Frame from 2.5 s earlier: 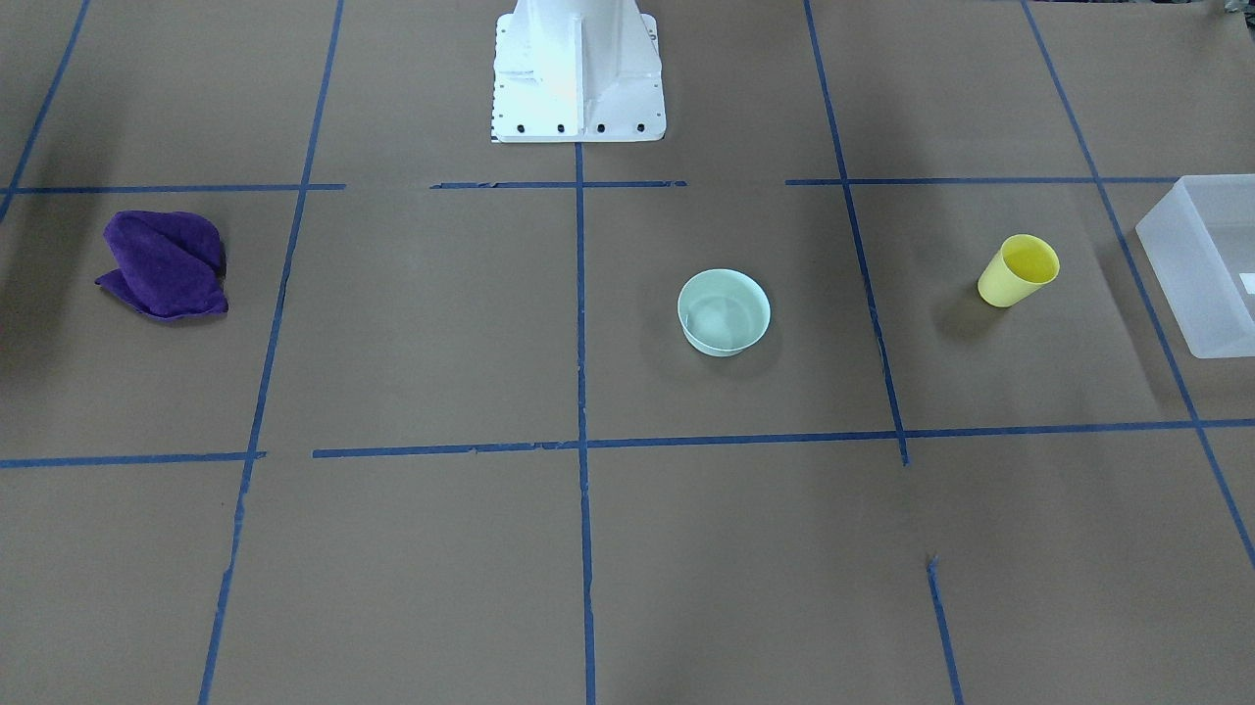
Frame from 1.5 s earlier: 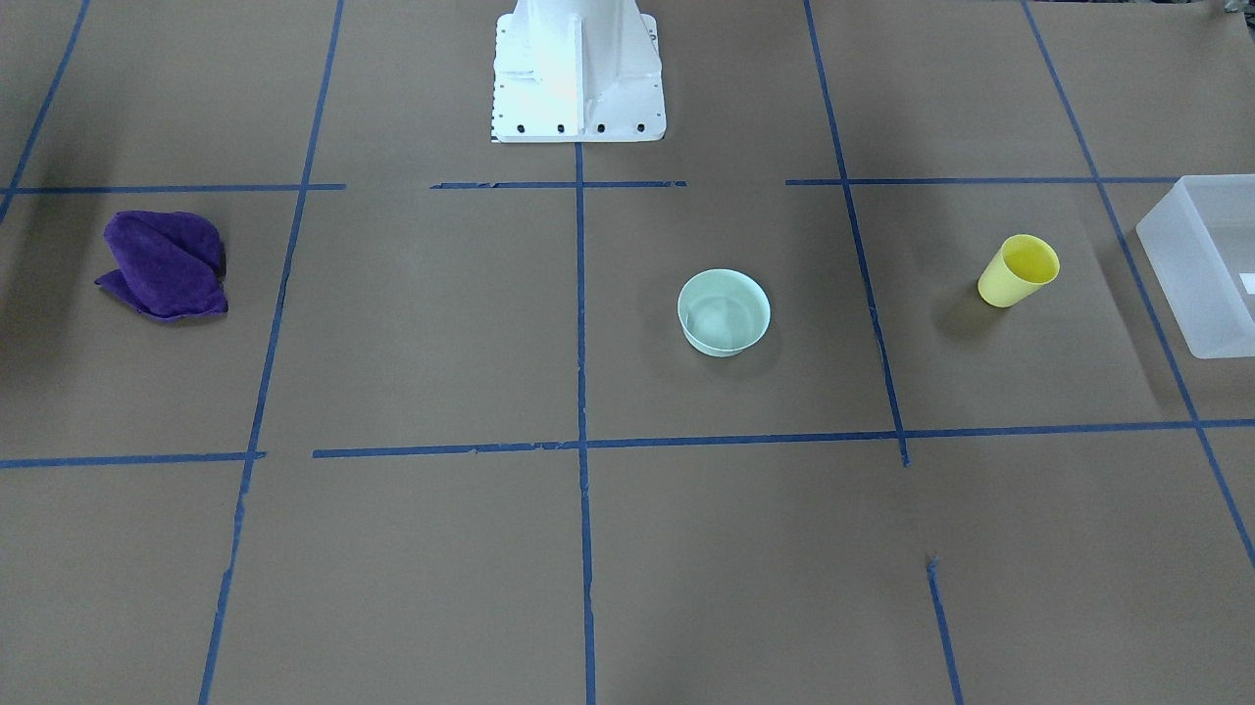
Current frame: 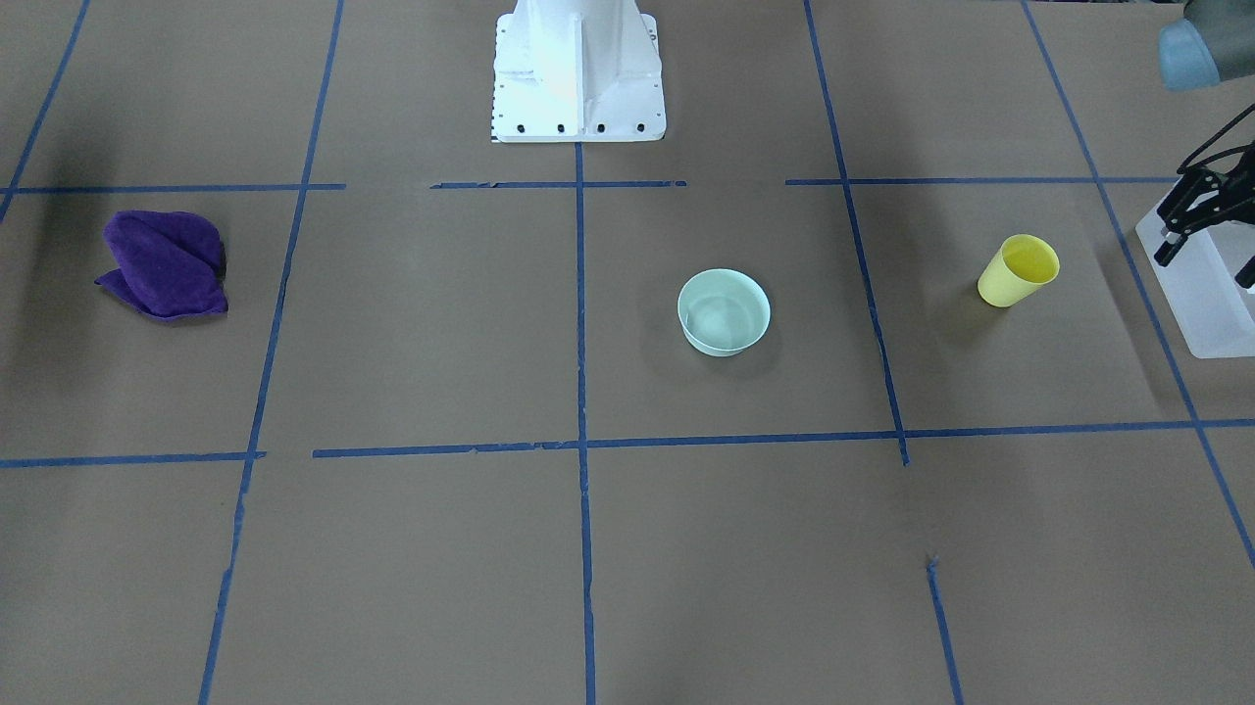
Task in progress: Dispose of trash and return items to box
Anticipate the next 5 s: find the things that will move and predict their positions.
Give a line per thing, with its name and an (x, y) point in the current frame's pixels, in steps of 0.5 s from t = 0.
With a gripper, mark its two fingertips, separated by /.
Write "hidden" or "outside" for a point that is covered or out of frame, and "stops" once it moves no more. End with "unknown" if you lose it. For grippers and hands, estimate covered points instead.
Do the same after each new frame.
yellow cup: (1018, 270) (1018, 270) (1020, 269) (1045, 250) (1071, 231) hidden hidden hidden (1248, 223) (1226, 228) (1208, 231)
robot's left gripper: (1238, 285)/(1162, 264) (1121, 275)/(1079, 268) (1074, 274)/(1036, 268) (1041, 270)/(1039, 270) (1069, 246)/(1067, 246) (1207, 225)/(1205, 224) outside outside outside outside (1252, 232)/(1242, 228)

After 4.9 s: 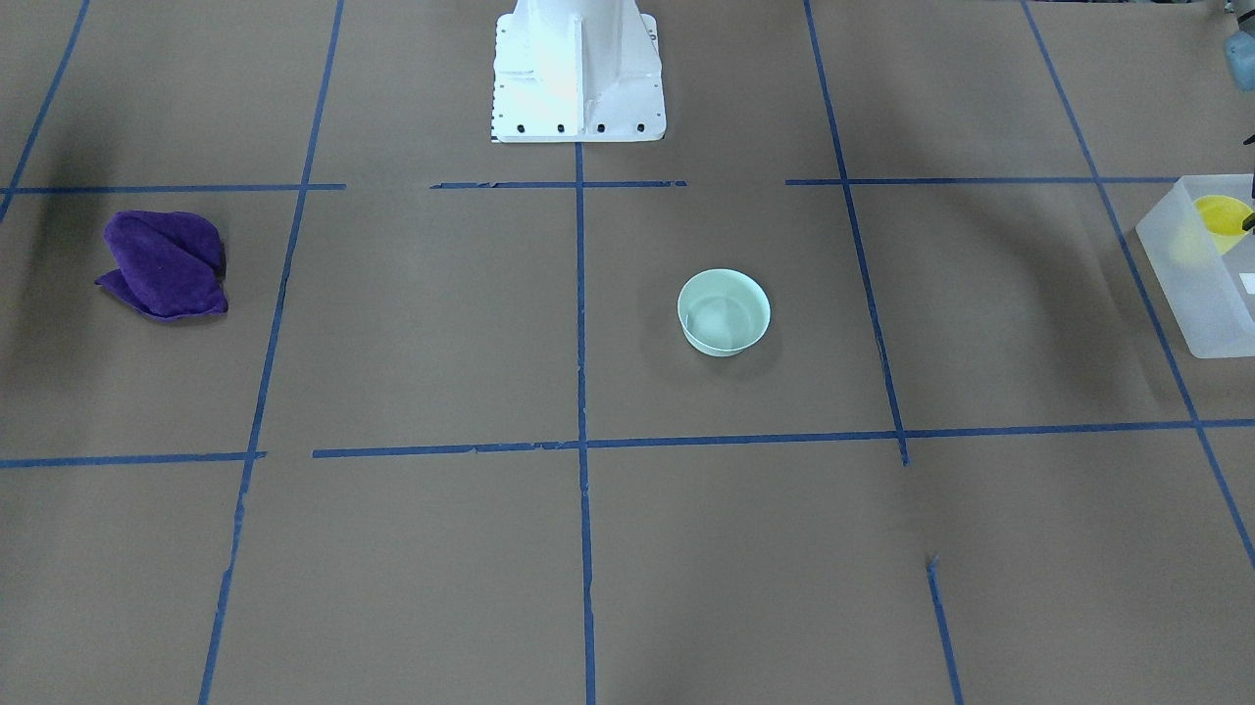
purple cloth: (165, 264) (165, 264) (165, 264) (165, 265) (167, 265) (168, 266) (130, 277) (57, 297) hidden hidden hidden
robot's left gripper: (1252, 232)/(1243, 228) outside/(1238, 230) outside/(1238, 234) outside/(1245, 239) outside/(1248, 247) outside/(1250, 250) outside/(1250, 251) outside/(1251, 251) outside/(1251, 253) outside/(1253, 264) (1219, 309)/(1135, 283)
robot's right gripper: outside outside outside (90, 258)/(4, 282) (164, 242)/(85, 263) (179, 234)/(120, 253) (125, 257)/(120, 259) outside outside outside outside

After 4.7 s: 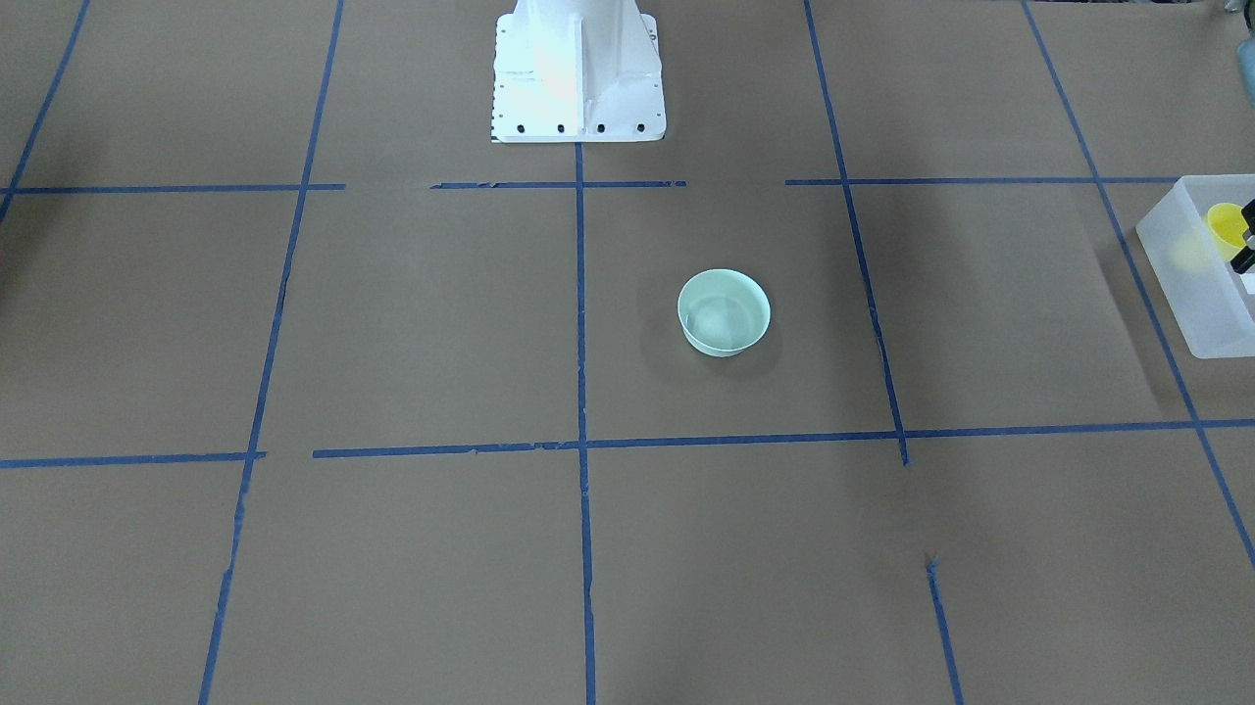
pale green bowl: (724, 311) (724, 311) (724, 311) (724, 311) (747, 301) (770, 290) (846, 275) (1043, 251) hidden hidden hidden
robot's left gripper: outside/(1237, 272) (1148, 308)/(1067, 285) (916, 306)/(853, 300) (809, 299)/(760, 303) (776, 301)/(749, 305) (773, 288)/(771, 289) (923, 270)/(920, 270) (1253, 245)/(1250, 245) outside outside outside

